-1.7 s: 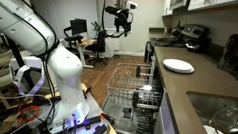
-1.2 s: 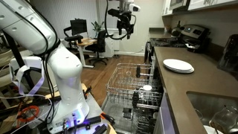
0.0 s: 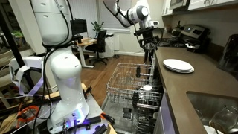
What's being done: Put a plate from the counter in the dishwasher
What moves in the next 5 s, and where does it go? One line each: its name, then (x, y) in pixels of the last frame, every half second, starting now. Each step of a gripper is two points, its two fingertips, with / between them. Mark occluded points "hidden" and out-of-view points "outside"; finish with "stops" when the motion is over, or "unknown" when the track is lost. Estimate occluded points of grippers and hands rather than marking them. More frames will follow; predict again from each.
white plate: (178, 64) (178, 64) (178, 64) (178, 64) (178, 64) (178, 65) (180, 65) (180, 65) (182, 65) stops
gripper: (156, 50)/(146, 52) (163, 53)/(153, 56) (169, 55)/(159, 58) (170, 55)/(160, 59) (170, 55)/(160, 59) (172, 55)/(164, 61) (173, 57)/(166, 62) (173, 56)/(165, 62) (172, 59)/(167, 62) (172, 60)/(168, 63) (170, 62)/(169, 62)

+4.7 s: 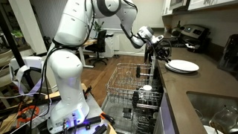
white plate: (183, 66) (184, 66) (184, 66) (184, 66) (184, 66) (184, 66) (184, 66) (184, 66) (185, 66) (188, 67) (189, 67)
stack of white plates: (180, 67) (181, 67) (181, 67) (181, 67) (181, 67) (181, 67) (181, 67) (181, 67) (182, 68) (184, 68) (185, 69)
gripper: (171, 61)/(169, 63) (170, 61)/(170, 61) (171, 57)/(168, 59) (171, 55)/(165, 60) (173, 57)/(166, 63) (175, 56)/(167, 62) (176, 54)/(168, 61) (177, 55)/(169, 62) (177, 58)/(171, 63) (177, 61)/(174, 64) (176, 63)/(175, 64)

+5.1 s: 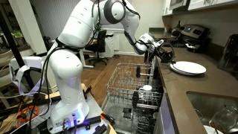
white plate: (190, 67) (189, 67) (186, 66) (183, 65) stops
gripper: (176, 63)/(175, 64) (175, 63)/(175, 63) (173, 61)/(172, 62) (170, 60)/(170, 60) (170, 60)/(170, 60) (171, 60)/(169, 61) (171, 59)/(169, 61) (172, 59)/(170, 62) (173, 60)/(170, 62) (172, 61)/(172, 61) (172, 61)/(172, 61)

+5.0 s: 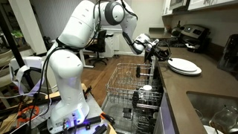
white plate: (183, 65) (181, 63) (180, 61) (178, 61) (172, 62) (166, 61) (161, 58) (158, 56) (156, 55) (153, 58) (151, 60)
gripper: (172, 61)/(172, 61) (171, 59)/(170, 60) (170, 57)/(169, 57) (168, 57)/(168, 58) (164, 60)/(163, 60) (158, 59)/(158, 60) (153, 57)/(153, 57) (150, 55)/(150, 55) (149, 54)/(149, 54) (147, 56)/(147, 56) (144, 57)/(144, 58)

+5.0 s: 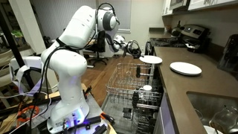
white plate: (151, 60) (148, 61) (145, 63) (143, 65) (143, 66) (138, 70) (133, 72) (130, 73) (127, 74) (125, 74) (123, 75)
gripper: (144, 57)/(144, 58) (141, 58)/(141, 59) (140, 59)/(139, 59) (138, 60)/(138, 60) (137, 62)/(137, 62) (133, 65)/(132, 65) (130, 66)/(130, 66) (126, 66)/(125, 66) (122, 67)/(121, 67) (121, 67)/(121, 67) (120, 69)/(119, 69)

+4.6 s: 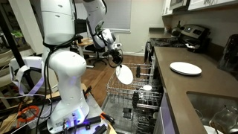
white plate: (124, 74) (123, 75) (121, 75) (120, 75) (120, 77) (120, 80) (121, 81) (121, 82) (121, 84) (121, 85) (121, 86)
gripper: (121, 67)/(121, 67) (119, 69)/(119, 69) (117, 69)/(117, 69) (118, 67)/(117, 67) (117, 70)/(117, 70) (118, 72)/(118, 72) (119, 73)/(118, 73) (119, 75)/(118, 75) (120, 76)/(119, 76) (120, 78)/(120, 78) (122, 78)/(118, 77)

